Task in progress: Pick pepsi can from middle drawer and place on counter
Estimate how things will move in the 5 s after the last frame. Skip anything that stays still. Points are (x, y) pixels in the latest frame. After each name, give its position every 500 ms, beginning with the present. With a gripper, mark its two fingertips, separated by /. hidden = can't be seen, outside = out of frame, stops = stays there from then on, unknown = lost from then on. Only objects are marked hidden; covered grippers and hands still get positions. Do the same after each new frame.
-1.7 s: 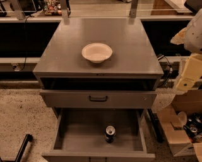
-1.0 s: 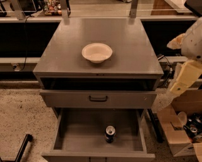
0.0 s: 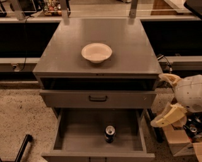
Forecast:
robot gripper: (159, 76)/(151, 124) (147, 87)/(137, 129) (139, 91)/(129, 133) (132, 97)/(125, 138) (128, 108)/(121, 146) (125, 114)/(117, 149) (120, 115)/(112, 147) (116, 118)/(109, 148) (116, 117)/(108, 148) (116, 116)/(107, 146) (114, 117)/(106, 143)

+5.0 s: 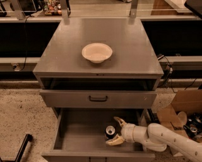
blue Pepsi can: (110, 134) (110, 134) (110, 134) (110, 133) (109, 132) (108, 132) (111, 129) (116, 125) (117, 123) (116, 119) (109, 98)
robot gripper: (114, 117)/(106, 143) (113, 119)/(106, 141) (113, 120)/(106, 139) (112, 122)/(105, 136) (110, 122)/(104, 136) (107, 122)/(103, 137) (110, 119)/(107, 136) (114, 113)/(112, 132) (114, 110)/(113, 130) (112, 106)/(112, 127) (105, 83)/(105, 107)

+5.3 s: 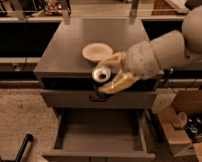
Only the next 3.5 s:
blue Pepsi can: (103, 82) (112, 59) (132, 40) (141, 42) (140, 49) (138, 51) (137, 52) (136, 52)
robot gripper: (99, 64)/(99, 90) (111, 41)/(108, 62) (134, 22)/(128, 39) (142, 28)/(135, 41) (141, 36)/(134, 48) (140, 39)/(132, 50) (139, 40)/(131, 51) (138, 40)/(130, 51)

